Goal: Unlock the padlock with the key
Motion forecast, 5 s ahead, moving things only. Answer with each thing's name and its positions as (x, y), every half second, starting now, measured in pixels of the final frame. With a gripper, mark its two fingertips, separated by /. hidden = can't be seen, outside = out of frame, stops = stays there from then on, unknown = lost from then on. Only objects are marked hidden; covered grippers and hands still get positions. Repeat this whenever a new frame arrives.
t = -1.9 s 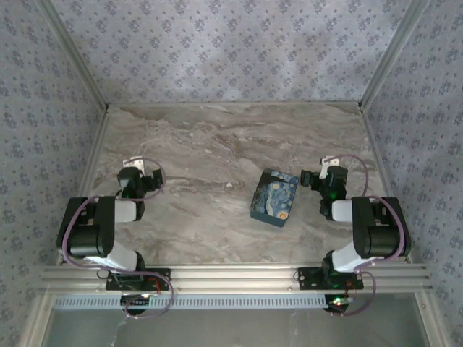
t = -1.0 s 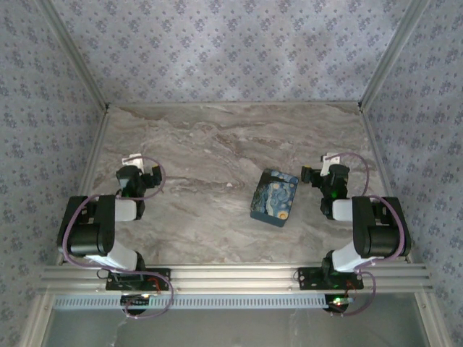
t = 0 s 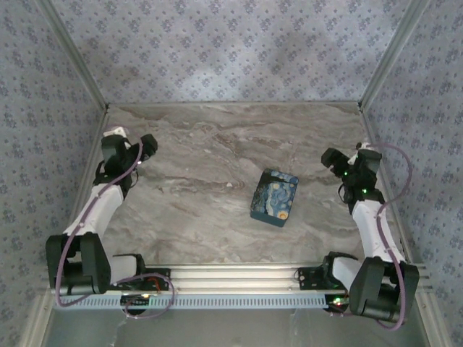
blue Starry Night tin box: (274, 197) (274, 197) (268, 194) (260, 187) (253, 179) (252, 178) (255, 182) (250, 184) (248, 184) (245, 183) (246, 178)
robot's left gripper: (131, 148)/(150, 138) (187, 186)/(203, 180) (199, 194)/(216, 189) (198, 195)/(215, 190) (205, 177)/(222, 171) (229, 156)/(242, 150) (236, 181)/(248, 177) (240, 199)/(253, 195) (212, 171)/(226, 166) (224, 159)/(236, 154) (220, 171)/(232, 166)
robot's right gripper: (328, 153)/(345, 165) (290, 200)/(303, 209) (261, 213)/(276, 219) (232, 187)/(248, 190) (253, 180)/(270, 184) (266, 184)/(282, 192) (262, 172)/(276, 182) (243, 158)/(257, 165) (265, 160)/(281, 168) (262, 187)/(277, 196) (255, 169)/(269, 179)

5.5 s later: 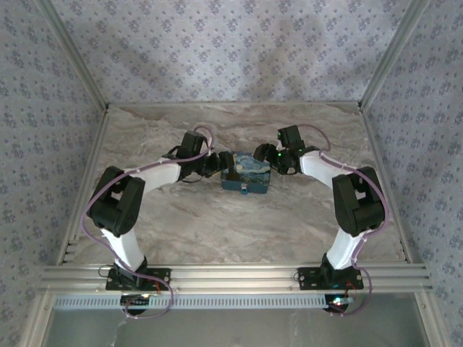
small silver keys on a ring: (161, 190) (161, 190) (161, 190) (161, 190) (161, 190) (161, 190) (161, 190) hidden hidden (229, 147) (231, 148)
robot's left gripper: (223, 169)/(234, 163) (220, 172)/(232, 166) (176, 174)/(190, 167) (156, 191)/(167, 183) (155, 191)/(165, 185) (155, 190)/(163, 184) (157, 188)/(158, 187) (161, 175)/(161, 175) (196, 144)/(196, 144) (224, 142)/(224, 142) (233, 144)/(233, 144)
robot's right gripper: (256, 156)/(270, 165) (253, 152)/(268, 161) (265, 156)/(282, 162) (241, 187)/(258, 183) (224, 196)/(241, 190) (224, 197)/(240, 190) (224, 196)/(240, 189) (234, 186)/(252, 180) (254, 161)/(269, 160) (241, 157)/(250, 156) (238, 148)/(245, 148)

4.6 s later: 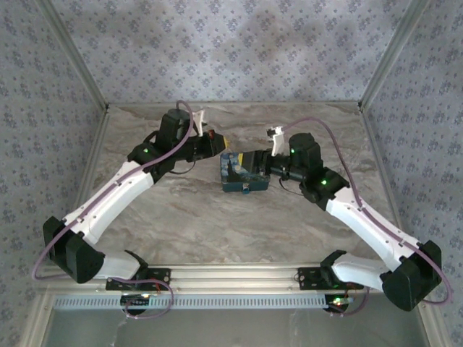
small silver keys on a ring: (229, 147) (232, 148) (235, 149) (237, 150) (237, 150) (237, 150) (238, 150) (238, 150) (240, 149) (244, 147) (247, 144)
robot's left gripper: (226, 143)/(226, 143) (233, 145)/(233, 145) (235, 144)/(235, 144) (236, 145)/(236, 145) (236, 144)/(236, 144) (237, 144)/(237, 144) (237, 144)/(237, 144) (237, 144)/(237, 144) (235, 144)/(242, 144) (232, 150)/(236, 150) (243, 149)/(245, 149)
robot's right gripper: (239, 156)/(248, 155) (240, 145)/(247, 145) (238, 145)/(242, 145) (237, 146)/(239, 146) (239, 145)/(239, 145) (239, 145)/(240, 145) (239, 147)/(241, 146) (238, 145)/(239, 145) (238, 149)/(238, 149) (248, 144)/(248, 144) (250, 142)/(250, 142)

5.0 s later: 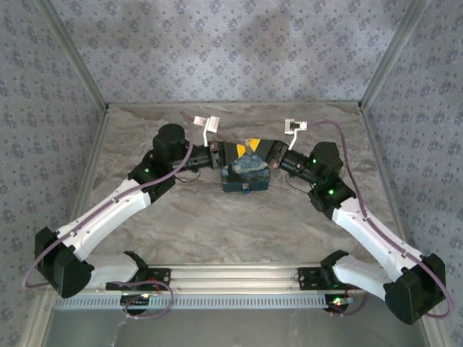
small silver keys on a ring: (247, 144) (247, 144) (247, 145) (247, 155) hidden (242, 192) (246, 192) (250, 190) stops
robot's left gripper: (243, 149)/(245, 149) (244, 149)/(247, 149) (247, 150)/(247, 150) (245, 156)/(245, 156) (219, 197)/(219, 197) (233, 195)/(233, 195) (240, 198)/(240, 198) (245, 190)/(245, 190) stops
robot's right gripper: (250, 142)/(250, 142) (250, 141)/(250, 141) (251, 143)/(251, 143) (272, 159)/(277, 161) (274, 175)/(280, 177) (256, 183)/(261, 184) (245, 187)/(250, 184) (244, 206)/(251, 198) (247, 195)/(257, 186) (249, 185)/(254, 181) (261, 182)/(267, 178)

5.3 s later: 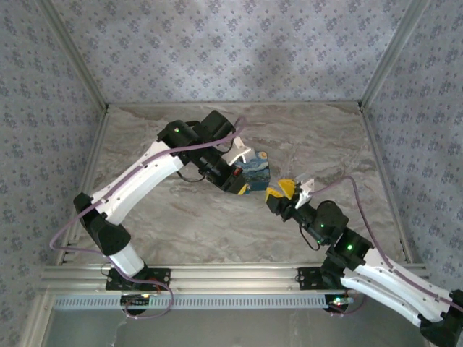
small silver keys on a ring: (247, 190) (250, 193) (250, 193) (248, 191) (247, 191) hidden hidden hidden hidden (237, 148) (235, 143)
robot's left gripper: (242, 192)/(242, 192) (243, 193)/(243, 193) (243, 193)/(243, 193) (242, 192)/(242, 192) (241, 192)/(242, 192) (223, 166)/(233, 167) (234, 149)/(244, 140) (247, 147)/(252, 140) (249, 146)/(251, 143) (246, 142)/(246, 142) (233, 133)/(233, 133)
robot's right gripper: (267, 189)/(279, 182) (259, 179)/(265, 174) (249, 188)/(251, 181) (248, 189)/(249, 186) (248, 188)/(249, 188) (261, 171)/(261, 170) (258, 156)/(259, 155) (253, 151)/(253, 151) (249, 152)/(249, 151) (247, 159)/(258, 149) (267, 148)/(280, 146)

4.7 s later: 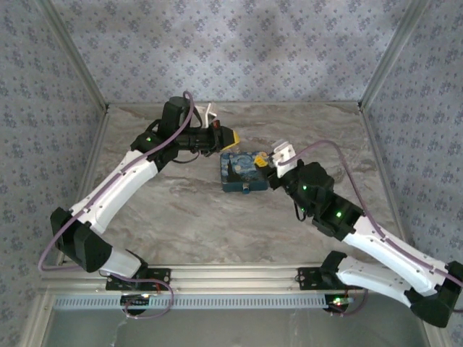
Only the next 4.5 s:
small silver keys on a ring: (237, 148) (233, 140) (245, 135) stops
robot's left gripper: (238, 140)/(238, 140) (233, 127)/(233, 127) (246, 121)/(246, 121) stops
robot's right gripper: (258, 156)/(273, 147) (261, 141)/(271, 143) (255, 127)/(255, 130) (249, 130)/(249, 130) stops

